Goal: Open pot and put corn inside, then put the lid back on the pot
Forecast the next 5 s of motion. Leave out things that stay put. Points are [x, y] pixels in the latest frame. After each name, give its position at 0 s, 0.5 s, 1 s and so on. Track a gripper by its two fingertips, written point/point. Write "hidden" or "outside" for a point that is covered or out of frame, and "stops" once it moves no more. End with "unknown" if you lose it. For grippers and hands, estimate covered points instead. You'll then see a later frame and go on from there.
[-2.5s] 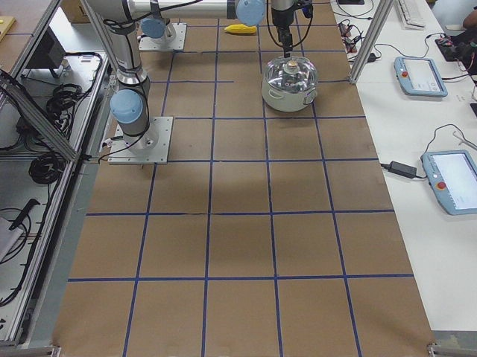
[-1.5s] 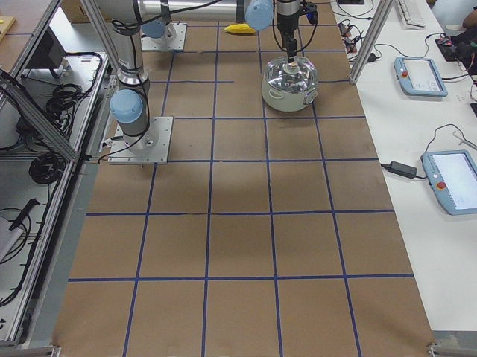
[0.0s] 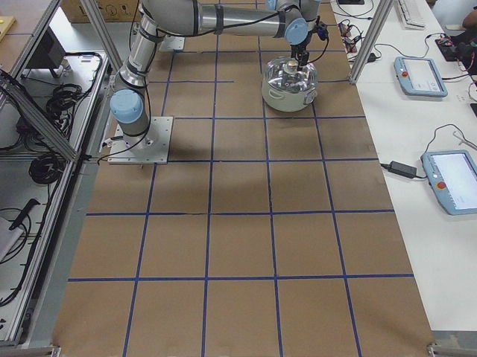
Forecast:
glass pot lid: [291, 74] [291, 72] [291, 69] [280, 70] [265, 72] [257, 72] [260, 72] [263, 73] [261, 71] stops
yellow corn cob: hidden hidden [241, 29] [241, 29] [241, 29] [241, 29] [241, 29] [241, 29] [242, 24] [244, 19] [258, 32]
robot's left gripper: outside outside outside outside outside [254, 5]/[252, 13] [251, 19]/[249, 28] [247, 27]/[245, 33] [248, 25]/[247, 28] [259, 20]/[259, 23] [276, 25]/[277, 28]
robot's right gripper: [293, 58]/[299, 70] [291, 61]/[295, 70] [293, 56]/[296, 63] [288, 47]/[291, 55] [267, 56]/[269, 65] [261, 57]/[263, 66] [263, 58]/[266, 66] [265, 59]/[267, 67] [262, 54]/[264, 62] stops

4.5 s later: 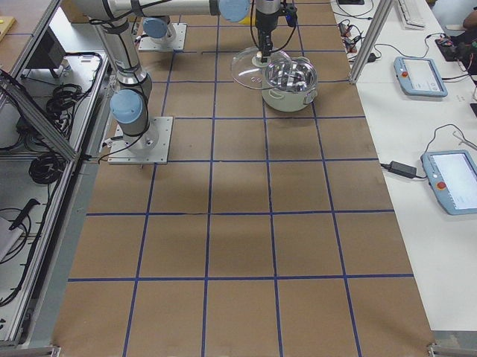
glass pot lid: [259, 68] [259, 69] [259, 69] [259, 69] [266, 69] [274, 69] [281, 69] [288, 71] stops
yellow corn cob: [244, 19] [260, 33] [275, 47] [290, 61] [290, 69] [290, 78] [290, 87] stops
robot's left gripper: [260, 20]/[260, 23] [277, 26]/[278, 29] [292, 43]/[293, 45] [297, 58]/[298, 61] [296, 60]/[298, 68] [298, 44]/[300, 53] [285, 13]/[285, 22] outside outside outside outside
robot's right gripper: [262, 54]/[264, 62] [262, 54]/[265, 62] [262, 54]/[264, 63] [263, 54]/[265, 62] [262, 55]/[264, 63] [267, 55]/[268, 63] [282, 55]/[285, 63] [296, 57]/[299, 64] [296, 58]/[299, 65] stops

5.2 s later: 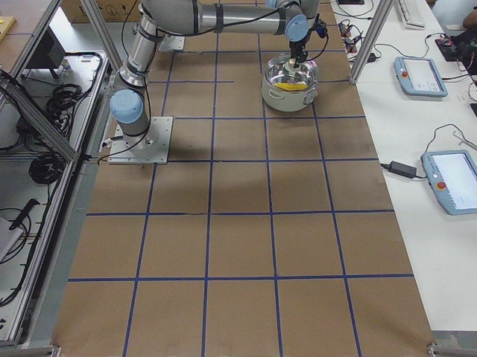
robot's right gripper: [292, 60]/[296, 67] [292, 61]/[296, 68] [293, 62]/[296, 69] [292, 63]/[296, 70] [292, 61]/[297, 70] [292, 57]/[299, 70] [301, 58]/[308, 71] [301, 61]/[307, 73] [300, 63]/[306, 75] [302, 61]/[309, 73] [299, 47]/[306, 59]

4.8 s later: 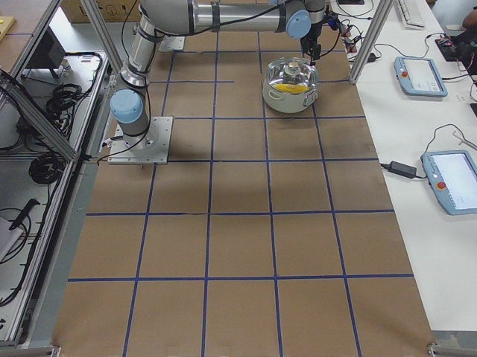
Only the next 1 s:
robot's right gripper: [305, 53]/[312, 65] [285, 43]/[291, 56] [269, 50]/[273, 64]

